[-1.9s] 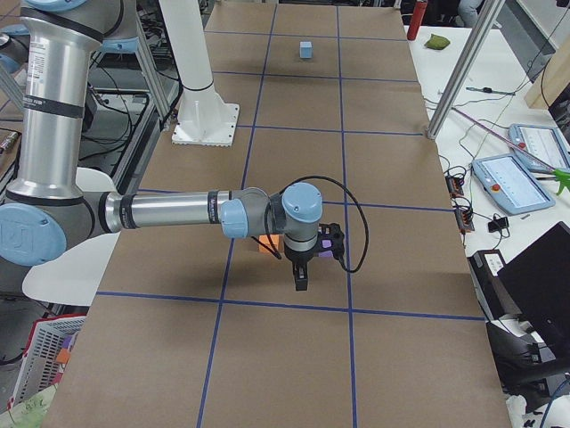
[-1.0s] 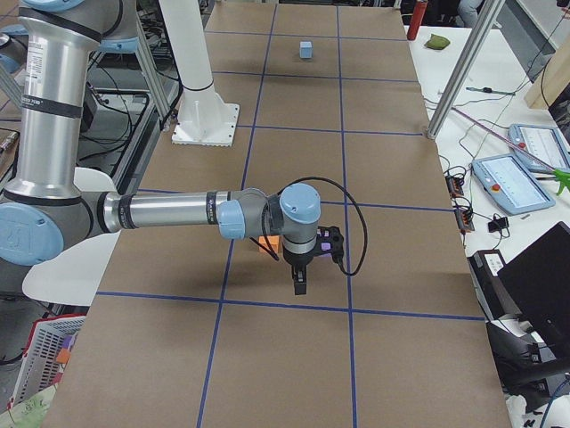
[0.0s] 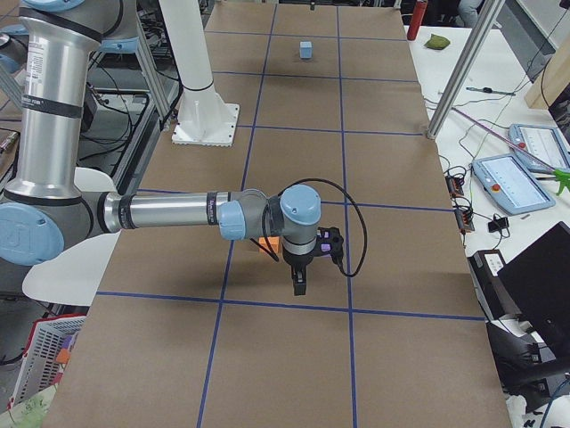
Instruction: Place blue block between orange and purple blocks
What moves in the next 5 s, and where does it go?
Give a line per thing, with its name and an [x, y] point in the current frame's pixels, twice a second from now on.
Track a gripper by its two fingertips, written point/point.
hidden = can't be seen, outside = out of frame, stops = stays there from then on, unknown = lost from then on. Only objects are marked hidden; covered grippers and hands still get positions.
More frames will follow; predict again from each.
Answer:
light blue block: [305, 50] [305, 50] [305, 50] [305, 50] [305, 50] [305, 50] [305, 50] [305, 50] [305, 50] [303, 61] [299, 79]
robot's left gripper: [312, 5]/[311, 10] [310, 27]/[309, 33] [309, 36]/[308, 43] [305, 40]/[305, 48] [304, 42]/[304, 51] [305, 45]/[306, 54] [307, 46]/[308, 55] [306, 46]/[307, 55] [304, 47]/[306, 55] [306, 49]/[308, 54] [304, 71]/[306, 77]

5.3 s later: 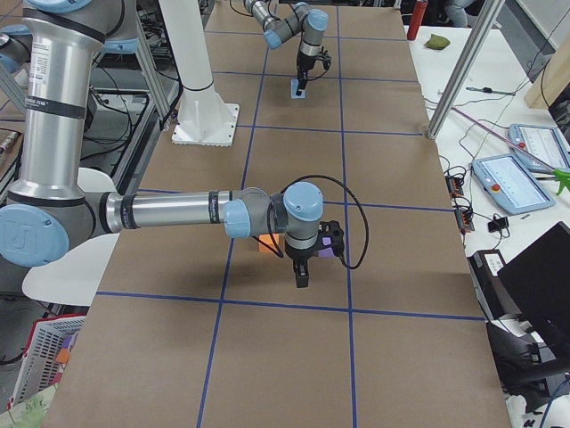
light blue block: [297, 88] [300, 108] [302, 127] [304, 137] stops
robot's left gripper: [298, 88]/[299, 95] [302, 122]/[302, 130] [302, 134]/[302, 143] [306, 133]/[305, 145] [310, 128]/[310, 141] [314, 105]/[315, 117] [308, 80]/[309, 90] [310, 75]/[311, 85] [311, 69]/[313, 78] stops
robot's right gripper: [296, 254]/[300, 283] [297, 250]/[302, 279] [295, 247]/[301, 275] [296, 244]/[303, 271] [299, 237]/[308, 263] [309, 204]/[315, 228] [316, 162]/[317, 183] [307, 126]/[307, 144] [307, 120]/[308, 137] [310, 125]/[312, 141] [305, 127]/[307, 143]

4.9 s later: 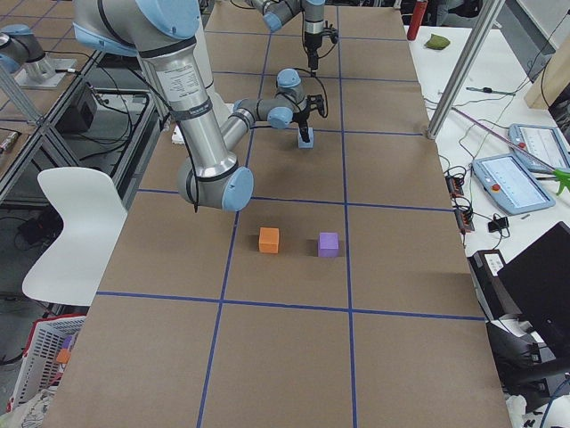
light blue block: [305, 137] [306, 136] [306, 135] [306, 134] [311, 160] [315, 187] [310, 208] [305, 229] [301, 245] stops
robot's right gripper: [305, 126]/[308, 142] [305, 131]/[308, 146] [305, 134]/[309, 147] [307, 132]/[310, 142] [313, 146]/[314, 157] [317, 185]/[317, 198] [309, 216]/[308, 230] [303, 228]/[301, 243] [304, 241]/[303, 256] [301, 238]/[301, 253] [301, 237]/[302, 251]

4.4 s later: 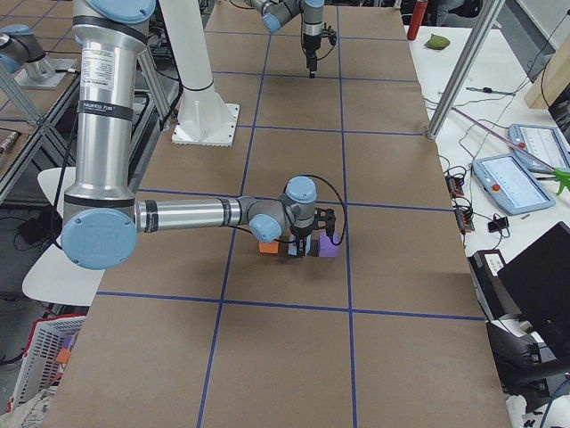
robot's left gripper: [309, 69]/[311, 79] [309, 69]/[311, 79] [309, 69]/[311, 79] [309, 69]/[312, 78] [309, 59]/[312, 68] [314, 27]/[313, 36] outside/[321, 5] outside stops
robot's right gripper: [302, 239]/[301, 254] [301, 237]/[301, 251] [302, 232]/[302, 253] [302, 223]/[304, 246] [311, 220]/[311, 245] [320, 235]/[322, 263] [322, 243]/[327, 273] [311, 253]/[314, 284] [308, 252]/[311, 282] [312, 249]/[317, 278] [304, 257]/[309, 286]

